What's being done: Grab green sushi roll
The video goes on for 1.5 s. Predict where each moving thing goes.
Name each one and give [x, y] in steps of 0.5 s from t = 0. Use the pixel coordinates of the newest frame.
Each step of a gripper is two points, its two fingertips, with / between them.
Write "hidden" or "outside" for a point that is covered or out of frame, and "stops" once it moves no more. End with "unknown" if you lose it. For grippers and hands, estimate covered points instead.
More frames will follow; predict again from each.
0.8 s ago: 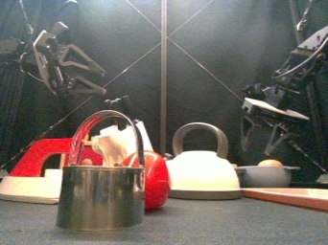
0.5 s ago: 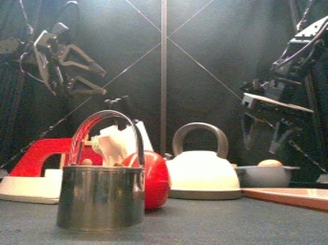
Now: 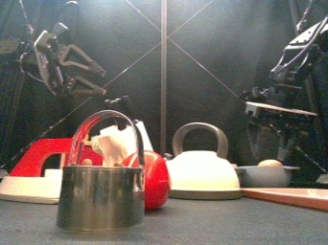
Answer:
right gripper: [256, 161]/[280, 162] [257, 169]/[282, 169] [257, 173]/[281, 173] [258, 176]/[279, 176]

